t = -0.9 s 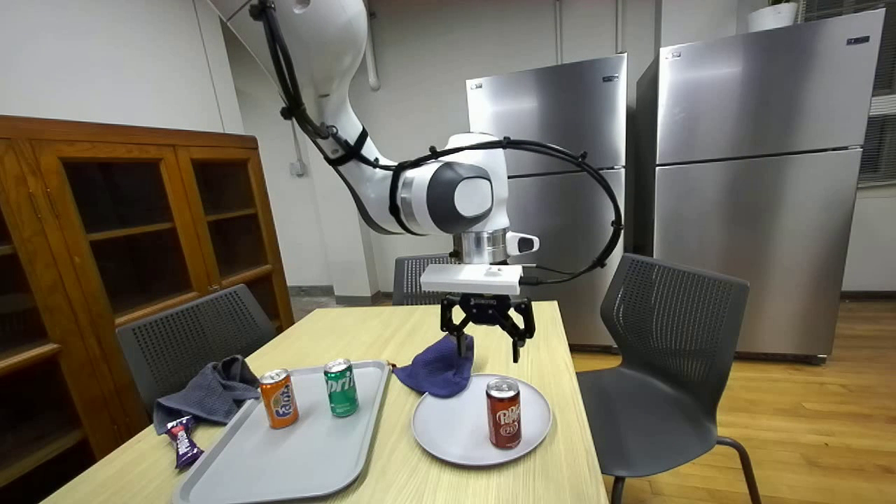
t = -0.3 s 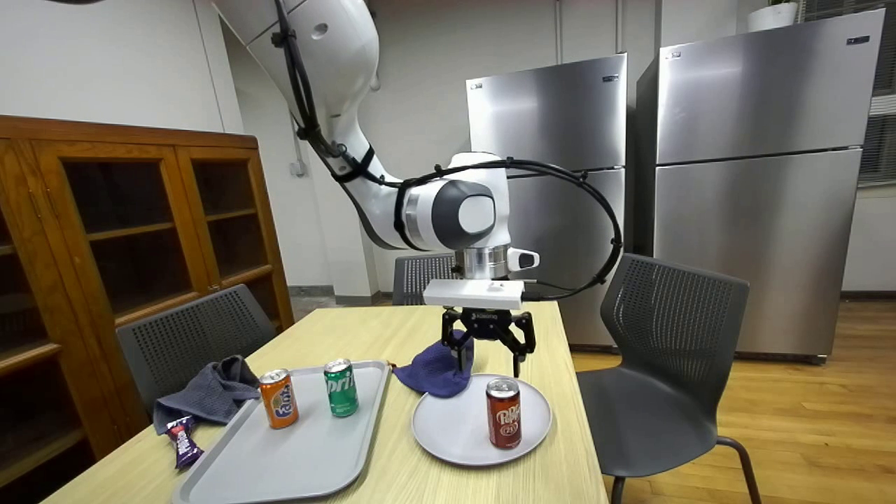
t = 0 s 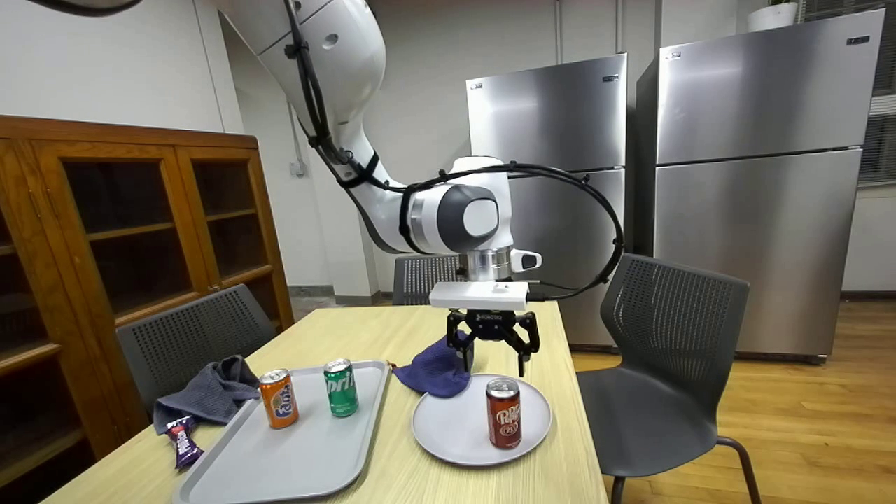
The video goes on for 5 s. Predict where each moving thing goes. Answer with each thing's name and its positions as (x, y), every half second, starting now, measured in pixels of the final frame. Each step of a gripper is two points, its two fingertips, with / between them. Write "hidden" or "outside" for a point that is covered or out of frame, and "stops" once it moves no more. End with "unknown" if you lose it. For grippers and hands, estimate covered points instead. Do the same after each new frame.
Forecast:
red Dr Pepper can: (504, 414) (504, 414) (504, 414) (504, 414) (505, 414) (506, 414) (503, 410) (495, 403) (487, 395) (454, 394) (413, 395)
gripper: (521, 374)/(471, 372) (530, 376)/(480, 376) (534, 382)/(484, 383) (533, 394)/(483, 394) (534, 402)/(483, 403) (533, 405)/(484, 407) (525, 411)/(491, 412) (521, 408)/(487, 409) (507, 393)/(473, 394) (482, 388)/(448, 390) (433, 390)/(399, 391)

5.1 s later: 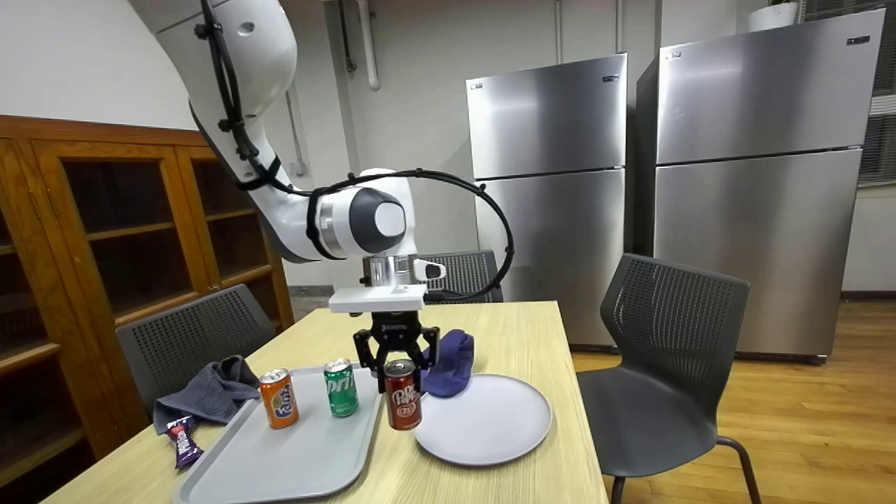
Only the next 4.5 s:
red Dr Pepper can: (402, 395) (358, 401) (322, 412) (311, 420) (300, 429) (296, 436) stops
gripper: (420, 391)/(386, 392) (374, 396)/(341, 396) (338, 407)/(306, 406) (319, 413)/(288, 410) (310, 423)/(281, 419) (309, 432)/(281, 427) (315, 430)/(276, 422) (315, 417)/(275, 409) (319, 391)/(277, 383) (342, 369)/(298, 362)

